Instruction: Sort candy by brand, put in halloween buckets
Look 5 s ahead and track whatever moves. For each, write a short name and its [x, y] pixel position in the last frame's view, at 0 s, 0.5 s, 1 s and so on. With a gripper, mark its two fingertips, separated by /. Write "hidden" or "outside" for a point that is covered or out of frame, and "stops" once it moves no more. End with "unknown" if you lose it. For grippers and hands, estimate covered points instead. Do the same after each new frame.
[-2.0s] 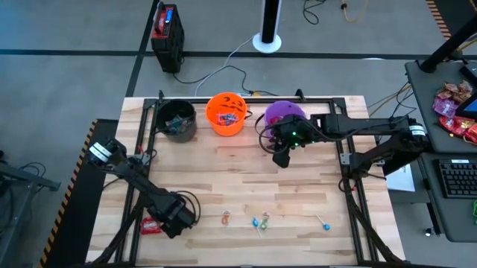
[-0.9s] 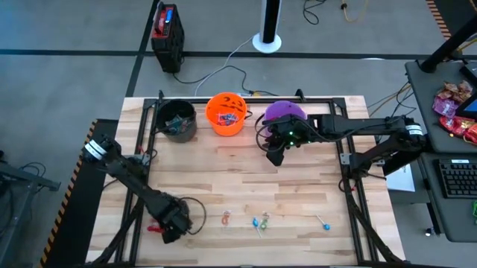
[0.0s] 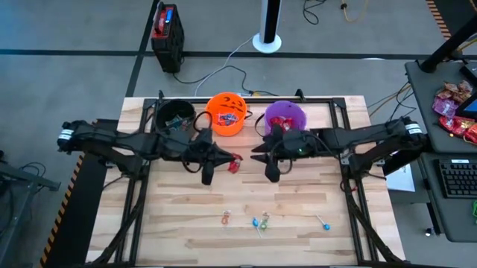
red candy packet: [235, 163] [242, 176] [243, 179] [254, 157] [266, 135] [274, 129] [281, 127] [286, 126] stops
robot's left gripper: [235, 158]/[235, 158] [243, 171]/[243, 171] [245, 174]/[245, 174] [245, 173]/[245, 173] [243, 166]/[243, 171] [212, 185]/[215, 188] [211, 198]/[216, 200] [219, 211]/[225, 214] [222, 214]/[231, 219] [225, 215]/[226, 215] [208, 162]/[208, 162]
robot's right gripper: [251, 157]/[252, 152] [249, 172]/[249, 164] [246, 184]/[245, 173] [248, 181]/[248, 180] [264, 154]/[264, 153] [289, 119]/[290, 118] [287, 120]/[292, 115] [281, 120]/[287, 114] [280, 122]/[285, 116] stops

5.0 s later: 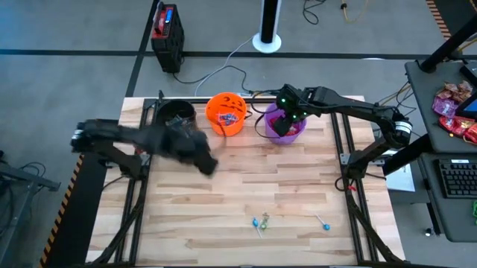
green wrapped lollipop: [265, 223] [265, 223] [265, 223] [265, 223] [265, 223] hidden hidden hidden hidden [237, 135] [234, 132]
robot's left gripper: [208, 162]/[208, 162] [174, 111]/[174, 111] [171, 105]/[173, 106] [172, 100]/[177, 104] [184, 86]/[189, 90] [188, 97]/[192, 101] [188, 103]/[191, 107] [205, 152]/[205, 158] [225, 154]/[222, 161] [236, 138]/[233, 147] [245, 138]/[245, 143]
robot's right gripper: [280, 124]/[285, 119] [274, 123]/[281, 119] [273, 125]/[280, 122] [273, 162]/[280, 159] [283, 224]/[292, 221] [262, 221]/[271, 219] [263, 217]/[267, 216] [257, 170]/[257, 169] [238, 132]/[238, 132] stops

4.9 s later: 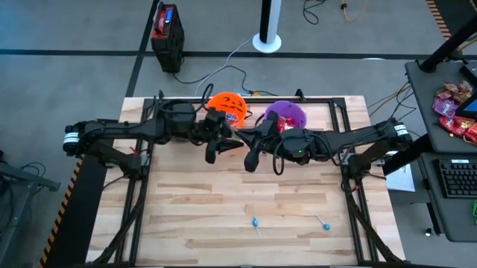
green wrapped lollipop: [235, 133] [232, 127] [230, 123] hidden hidden [175, 124] [175, 124] hidden [175, 124] stops
robot's left gripper: [245, 136]/[244, 143] [242, 135]/[242, 135] [204, 107]/[204, 107] [167, 91]/[167, 91] [168, 112]/[168, 112] [165, 114]/[168, 116] [188, 103]/[192, 106] [201, 133]/[203, 139] [214, 172]/[217, 177] [216, 172]/[221, 177] [202, 160]/[206, 164]
robot's right gripper: [236, 132]/[236, 131] [236, 130]/[237, 129] [238, 119]/[244, 114] [239, 118]/[245, 113] [241, 117]/[247, 113] [241, 119]/[247, 114] [282, 190]/[288, 186] [318, 216]/[322, 210] [318, 220]/[323, 215] [320, 219]/[321, 217] [292, 213]/[292, 213]

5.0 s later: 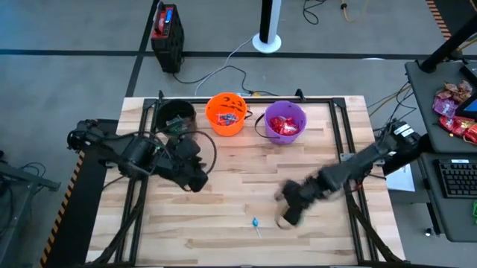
blue lollipop: [256, 226] [256, 226] [256, 226] [256, 226] hidden hidden hidden [244, 202] [221, 103] [222, 109] [223, 114]
robot's left gripper: [202, 160]/[206, 164] [196, 134]/[198, 138] [181, 122]/[184, 126] [187, 124]/[189, 127] [214, 146]/[216, 150] [224, 168]/[226, 172] [225, 167]/[227, 171] [213, 155]/[216, 158] [197, 130]/[200, 133] [192, 124]/[195, 128] [203, 135]/[206, 139]
robot's right gripper: [292, 213]/[292, 213] [231, 106]/[231, 106] [215, 98]/[217, 95] [247, 149]/[250, 144] [261, 222]/[265, 214] [258, 227]/[264, 219] [254, 223]/[258, 218] [245, 204]/[246, 202] [219, 104]/[220, 102] [220, 98]/[224, 93] [218, 110]/[221, 104]

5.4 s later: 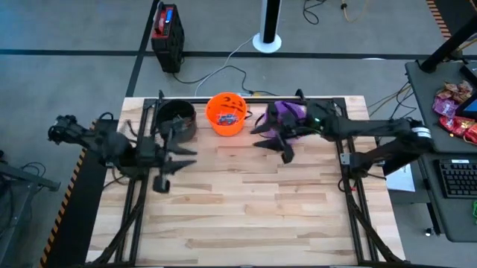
robot's left gripper: [198, 153]/[198, 158] [180, 132]/[180, 136] [177, 130]/[178, 134] [171, 153]/[169, 158] stops
robot's right gripper: [253, 146]/[250, 136] [291, 140]/[290, 130] [319, 154]/[318, 143] [324, 166]/[320, 156] [310, 169]/[305, 160] [307, 170]/[302, 161] [308, 170]/[303, 161] [313, 169]/[308, 159] [321, 168]/[316, 158] stops

